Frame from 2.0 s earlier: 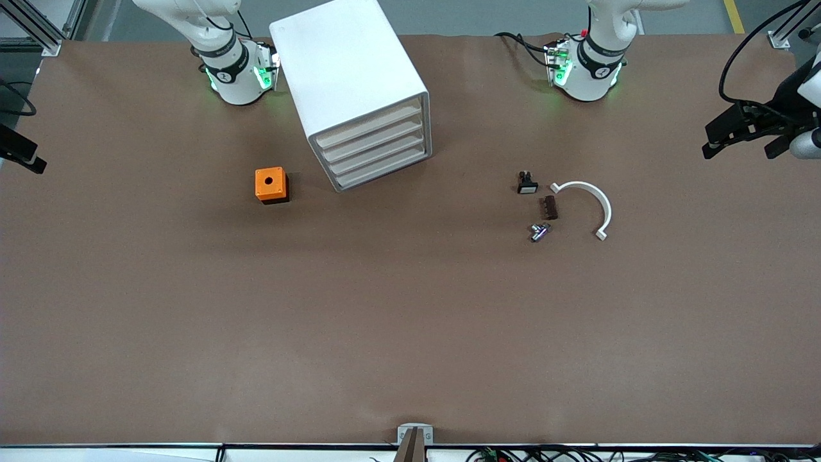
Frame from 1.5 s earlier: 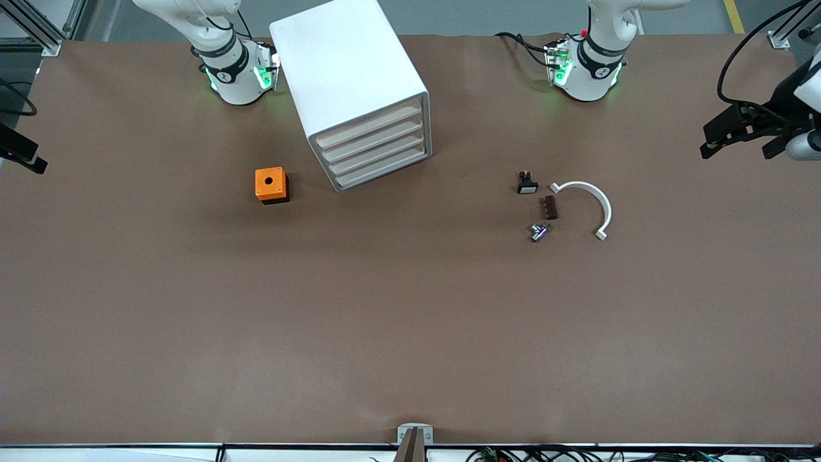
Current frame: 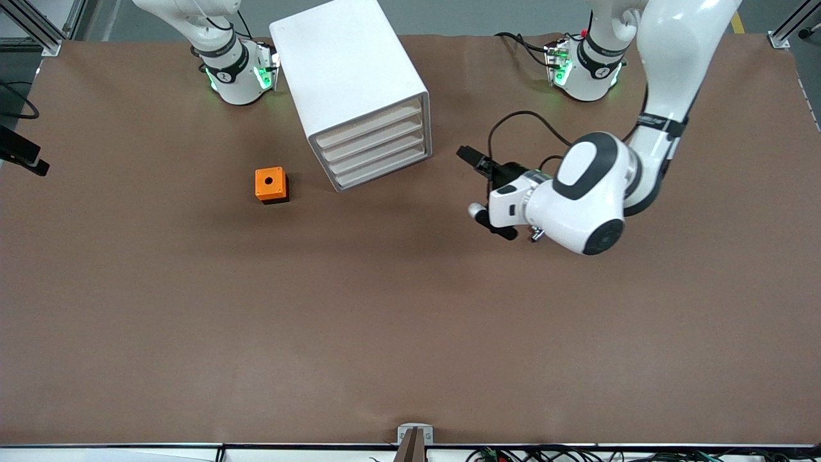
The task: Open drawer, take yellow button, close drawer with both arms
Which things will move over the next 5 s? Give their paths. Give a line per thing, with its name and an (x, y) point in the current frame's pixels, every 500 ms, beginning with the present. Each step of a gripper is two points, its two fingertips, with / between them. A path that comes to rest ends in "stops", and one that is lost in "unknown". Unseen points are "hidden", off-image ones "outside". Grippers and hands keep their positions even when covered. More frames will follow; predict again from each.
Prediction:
white drawer: (348, 72) (348, 72) (348, 72) (348, 72) (348, 72) (353, 84) (364, 110) (376, 136) (382, 150) stops
robot's left gripper: (460, 151)/(486, 169) (405, 138)/(423, 156) (383, 127)/(397, 145) (367, 116)/(377, 130) (369, 121)/(371, 125) (368, 126)/(371, 130) (381, 158)/(384, 161) (396, 180)/(398, 182) (405, 189)/(406, 191) (406, 189)/(416, 198) (437, 208)/(453, 222)
robot's right gripper: outside/(45, 171) outside/(46, 172) outside/(46, 172) outside/(46, 172) outside/(46, 172) outside/(46, 172) outside/(50, 175) (0, 173)/(56, 177) (58, 169)/(110, 177) (195, 123)/(235, 150) (311, 102)/(335, 138)

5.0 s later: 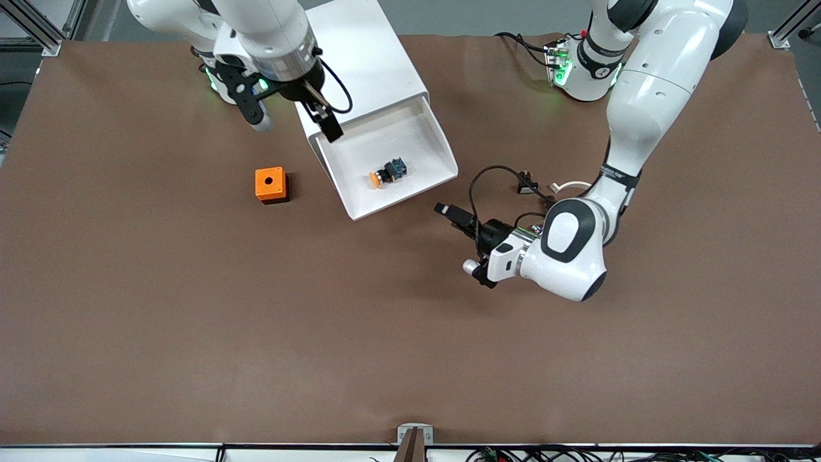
yellow push button: (389, 171) (389, 171) (389, 171) (389, 171) (389, 171) (389, 171) (389, 167) (318, 157) (209, 174) (96, 195) (71, 228)
robot's left gripper: (435, 207)/(451, 221) (459, 227)/(483, 245) (469, 241)/(498, 258) (470, 247)/(505, 257) (473, 250)/(509, 256) (477, 253)/(513, 258) (477, 252)/(514, 259) (454, 243)/(492, 246) (416, 227)/(452, 220) (402, 217)/(437, 204) (384, 199)/(418, 185)
robot's right gripper: (309, 101)/(333, 137) (352, 135)/(370, 172) (368, 150)/(386, 185) (376, 154)/(394, 188) (381, 156)/(396, 184) (385, 164)/(393, 179) (388, 162)/(396, 177) (324, 149)/(335, 165) (178, 154)/(196, 165) (82, 188)/(103, 194) (64, 225)/(83, 227)

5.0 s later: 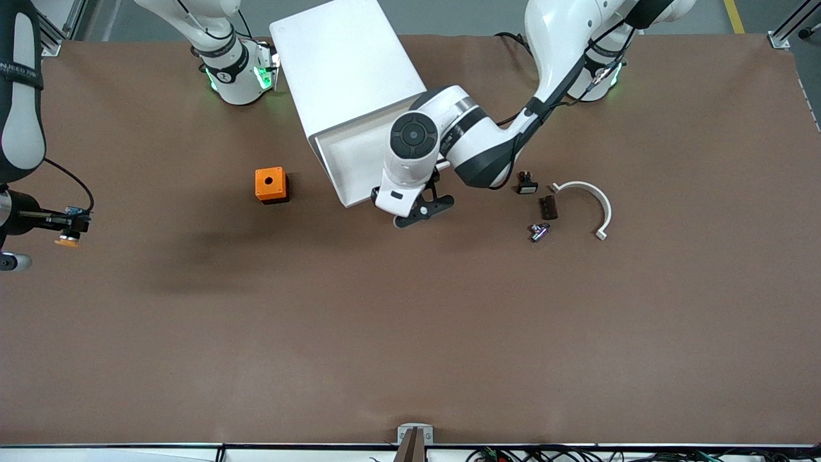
white drawer: (377, 137) (368, 118) (350, 77) stops
yellow push button: (71, 227) (85, 250) (100, 263) (105, 269) (110, 274) stops
robot's left gripper: (385, 200)/(419, 186) (368, 182)/(403, 169) (353, 161)/(387, 149) (342, 149)/(376, 137) (340, 148)/(374, 136) (379, 199)/(416, 192) (461, 240)/(501, 238) (535, 254)/(578, 257) (629, 253)/(678, 256) (699, 199)/(752, 198) (703, 155)/(758, 153)
robot's right gripper: (64, 224)/(84, 226) (77, 247)/(94, 248) (91, 261)/(107, 261) (97, 274)/(113, 274) (101, 276)/(116, 276) (94, 275)/(119, 276) (79, 271)/(115, 271) (67, 252)/(106, 254) (75, 228)/(116, 232) (85, 208)/(127, 213) (88, 188)/(133, 195)

